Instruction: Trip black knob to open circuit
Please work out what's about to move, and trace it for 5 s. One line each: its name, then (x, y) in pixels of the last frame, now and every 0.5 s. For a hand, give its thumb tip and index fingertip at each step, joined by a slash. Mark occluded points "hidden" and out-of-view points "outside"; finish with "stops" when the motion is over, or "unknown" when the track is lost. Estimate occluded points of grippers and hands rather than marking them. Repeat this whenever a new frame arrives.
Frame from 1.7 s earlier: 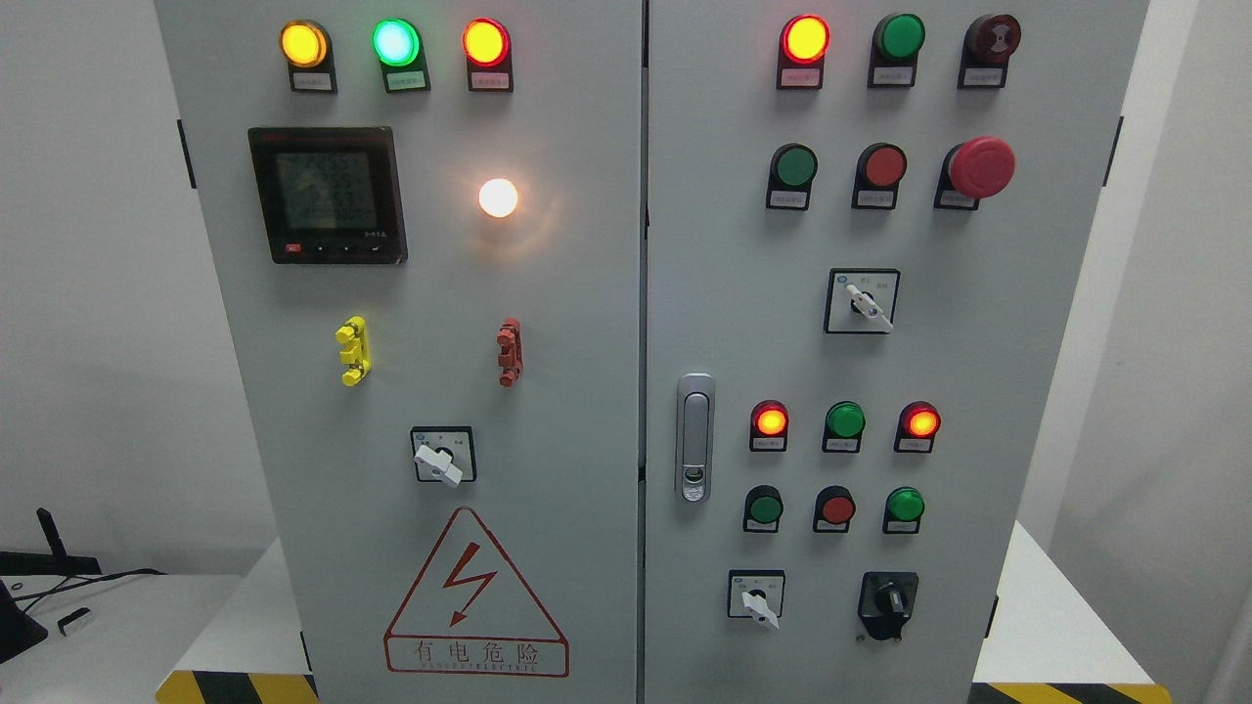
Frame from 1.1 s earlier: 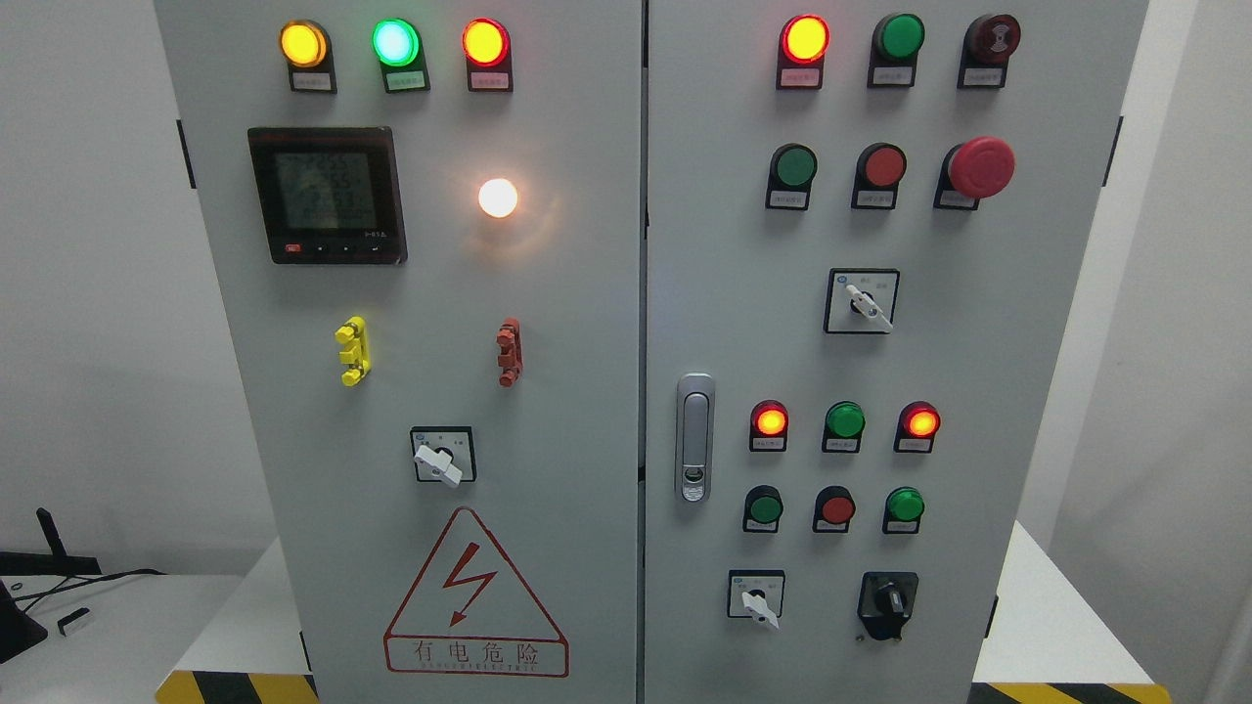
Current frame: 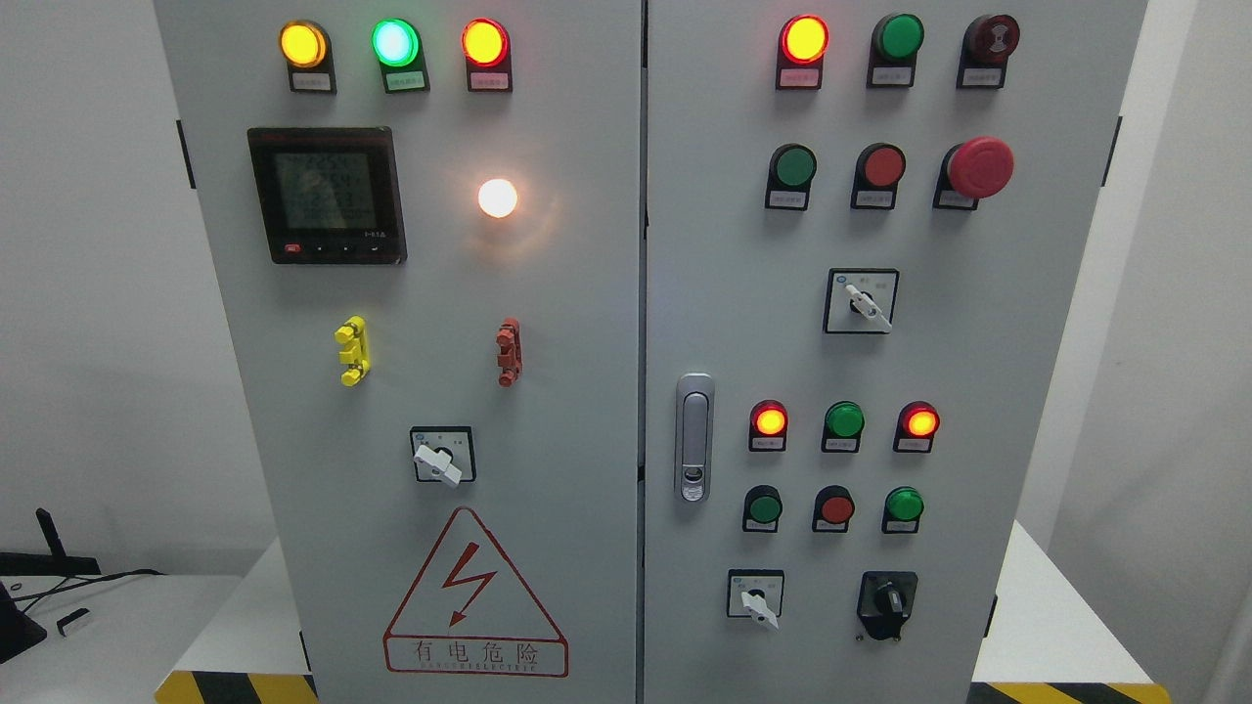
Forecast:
five-fingered robot hand: outside outside outside outside outside outside outside (968, 702)/(994, 688) (958, 698)/(982, 682) (940, 687)/(963, 672) (921, 677)/(943, 661)

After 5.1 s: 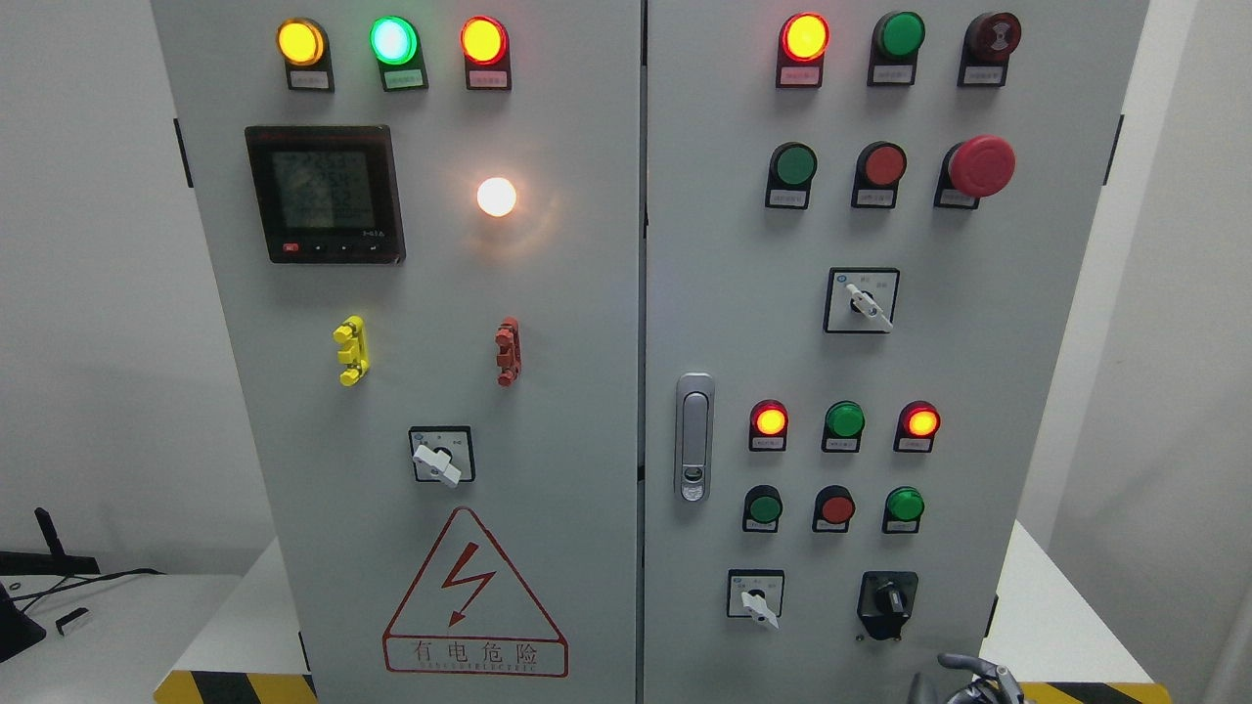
five-fingered robot hand: (917, 675)/(939, 659) (911, 665)/(934, 648) (903, 656)/(928, 638) (895, 648)/(921, 630) (888, 640)/(914, 626) (883, 638)/(909, 624) (881, 634)/(905, 624) stops

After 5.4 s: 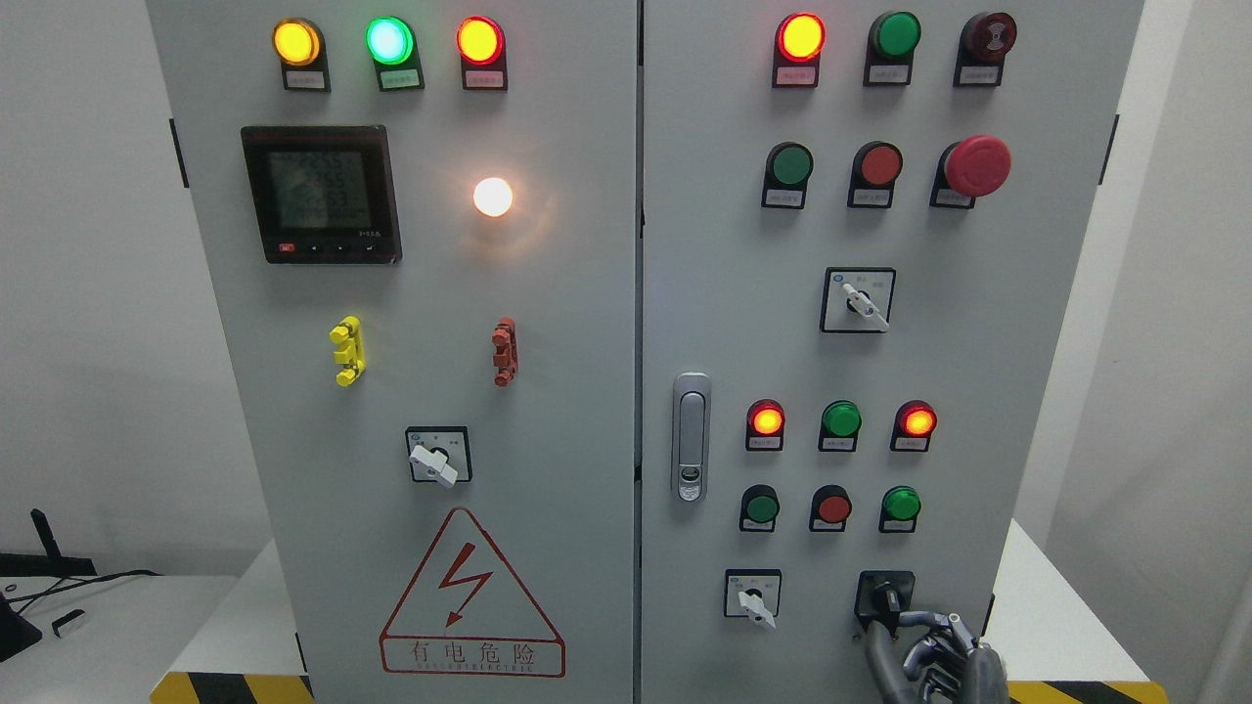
five-fingered robot hand: (874, 624)/(898, 618) (874, 624)/(897, 618) (873, 624)/(894, 618) (863, 620)/(884, 618) (859, 618)/(880, 616) (857, 618)/(876, 616) (855, 618)/(876, 616) stops

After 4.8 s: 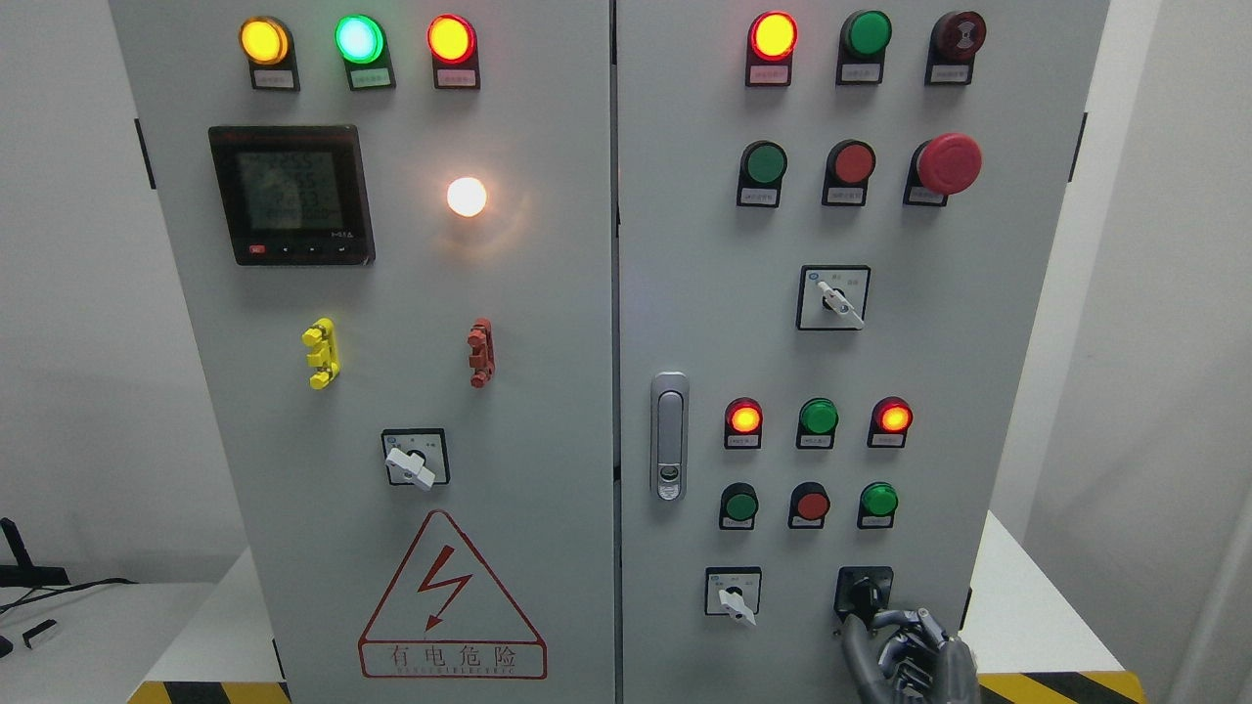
five-fingered robot hand: (851, 618)/(873, 620) (840, 618)/(870, 616) (829, 618)/(869, 614) (824, 618)/(870, 614) (827, 618)/(870, 614) (836, 618)/(875, 614) stops

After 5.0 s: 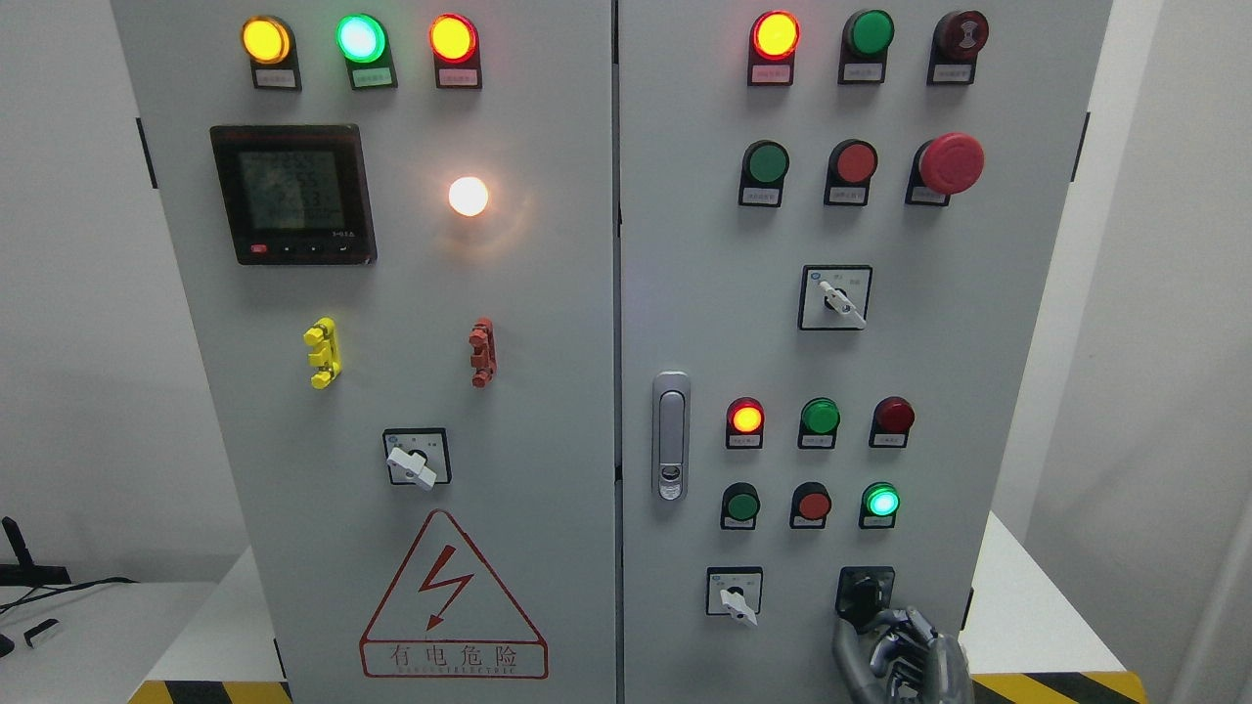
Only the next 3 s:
five-fingered robot hand: (843, 622)/(878, 616) (847, 621)/(877, 615) (851, 620)/(876, 614) (855, 620)/(880, 612) (865, 619)/(888, 612) (879, 627)/(896, 617) (891, 657)/(907, 633)

